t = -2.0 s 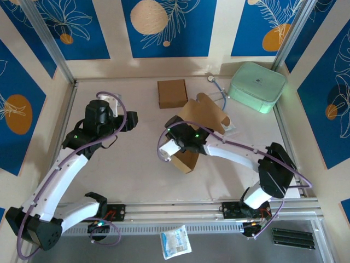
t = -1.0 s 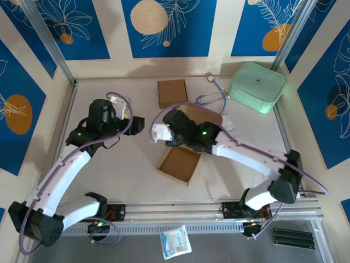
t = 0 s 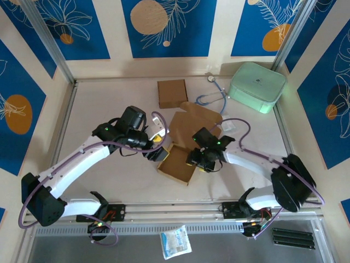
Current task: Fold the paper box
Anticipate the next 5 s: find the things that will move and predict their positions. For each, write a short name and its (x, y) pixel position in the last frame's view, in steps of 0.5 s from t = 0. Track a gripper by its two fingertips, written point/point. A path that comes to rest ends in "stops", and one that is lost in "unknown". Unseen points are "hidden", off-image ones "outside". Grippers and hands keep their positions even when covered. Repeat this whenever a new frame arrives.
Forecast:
brown cardboard box with flaps: (190, 142) (182, 139) (174, 137) (174, 137) (174, 137) (174, 137) (174, 135) stops
robot's left gripper: (161, 140)/(168, 153) (143, 128)/(156, 137) (133, 117)/(147, 121) (148, 109)/(158, 114) (148, 114)/(157, 117) (153, 118)/(156, 119) (156, 117)/(156, 117) stops
robot's right gripper: (190, 163)/(201, 168) (191, 157)/(194, 157) (186, 152)/(194, 150) (189, 137)/(206, 137) (195, 139)/(212, 140) (198, 138)/(215, 140) (202, 123)/(219, 121) (194, 122)/(205, 115) (191, 123)/(202, 114) (192, 123)/(202, 114) (194, 122)/(199, 117)

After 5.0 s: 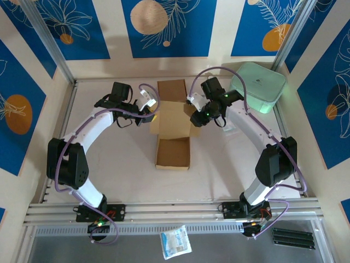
brown cardboard box with flaps: (174, 134) (173, 130) (171, 128) (171, 129) (171, 129) (174, 127) (176, 125) (178, 125) (179, 128) (178, 131) (178, 134)
robot's left gripper: (156, 116)/(156, 116) (152, 113)/(156, 119) (140, 102)/(150, 111) (147, 105)/(154, 113) (150, 116)/(151, 118) (154, 115)/(155, 115) (158, 115)/(159, 115) (164, 114)/(165, 114) (164, 120)/(165, 119) (163, 137)/(165, 137) (160, 140)/(170, 140)
robot's right gripper: (194, 122)/(199, 117) (194, 119)/(194, 119) (191, 117)/(191, 117) (190, 117)/(191, 117) (191, 117)/(191, 116) (191, 111)/(191, 111) (192, 109)/(192, 109) (195, 110)/(195, 110) (195, 115)/(195, 115) (194, 133)/(195, 132) (188, 144)/(198, 142)

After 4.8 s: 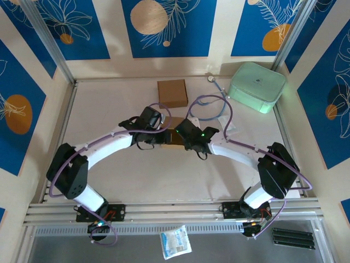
brown cardboard box with flaps: (178, 133) (179, 134) (179, 134) (178, 136) (178, 139) (178, 139) (174, 140) (172, 139) (173, 139) (174, 140) (176, 139)
robot's left gripper: (162, 139)/(169, 139) (155, 140)/(165, 141) (152, 122)/(161, 121) (160, 127)/(165, 126) (158, 141)/(164, 141) (157, 135)/(167, 134) (156, 135)/(166, 135) (148, 130)/(162, 129) (154, 134)/(165, 130) (159, 135)/(168, 129) (155, 135)/(167, 130)
robot's right gripper: (192, 140)/(195, 139) (188, 146)/(205, 143) (193, 123)/(206, 125) (191, 128)/(200, 129) (192, 141)/(203, 140) (191, 133)/(202, 134) (187, 138)/(193, 138) (183, 135)/(188, 136) (186, 136)/(188, 137) (188, 136)/(190, 138) (191, 135)/(193, 136)

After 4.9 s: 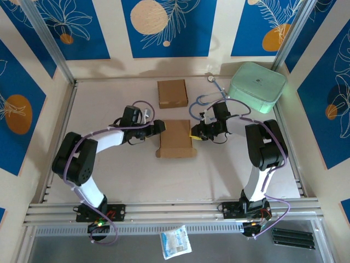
brown cardboard box with flaps: (176, 139) (178, 137) (179, 135) (178, 130) (174, 120) (168, 108) (162, 98) (168, 111) (168, 112) (169, 112) (171, 113)
robot's left gripper: (154, 133)/(165, 129) (161, 136)/(170, 129) (173, 131)/(179, 125) (172, 126)/(177, 121) (169, 117)/(175, 111) (161, 107)/(167, 101) (156, 100)/(161, 93) (162, 110)/(166, 103) (162, 112)/(167, 105) (162, 112)/(166, 105) (159, 112)/(166, 101)
robot's right gripper: (191, 135)/(192, 136) (194, 134)/(196, 135) (195, 134)/(197, 135) (197, 121)/(207, 124) (176, 154)/(182, 131) (173, 136)/(174, 117) (170, 125)/(171, 108) (172, 121)/(177, 104) (170, 130)/(173, 111) (171, 121)/(174, 107) (174, 118)/(176, 110)

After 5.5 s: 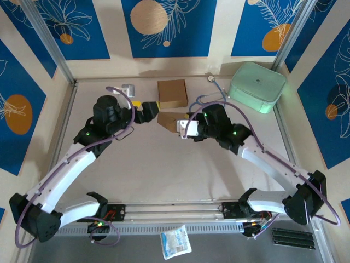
brown cardboard box with flaps: (178, 124) (183, 137) (185, 142) (184, 142) (184, 142) (184, 142) (184, 142) (184, 142) (184, 141) (182, 139) (181, 139)
robot's left gripper: (141, 102)/(157, 103) (140, 116)/(154, 130) (141, 121)/(155, 136) (143, 124)/(156, 137) (149, 131)/(162, 140) (152, 135)/(164, 143) (156, 136)/(166, 142) (158, 136)/(164, 139) (160, 136)/(163, 138) stops
robot's right gripper: (186, 128)/(187, 118) (189, 145)/(187, 136) (187, 151)/(184, 138) (183, 149)/(181, 132) (178, 139)/(180, 121) (197, 133)/(209, 126) (201, 133)/(207, 128) (203, 132)/(206, 130) (203, 132)/(204, 131) (202, 131)/(202, 130) (198, 128)/(199, 128)

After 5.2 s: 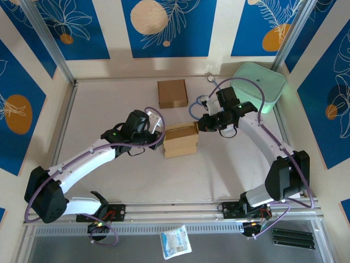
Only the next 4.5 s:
robot's left gripper: (162, 137)/(164, 138) (163, 136)/(164, 137) (163, 136)/(164, 137) (159, 134)/(167, 137) (155, 133)/(164, 136) (160, 140)/(164, 141) (159, 140)/(160, 141) (160, 141)/(160, 141) (154, 138)/(163, 140) (154, 131)/(164, 130)
robot's right gripper: (198, 128)/(199, 128) (199, 130)/(200, 130) (197, 131)/(198, 131) (196, 131)/(197, 131) (197, 132)/(197, 132) (196, 132)/(197, 132) (196, 132)/(196, 132) (195, 132)/(196, 132) (196, 136)/(197, 136) (196, 137)/(198, 137)

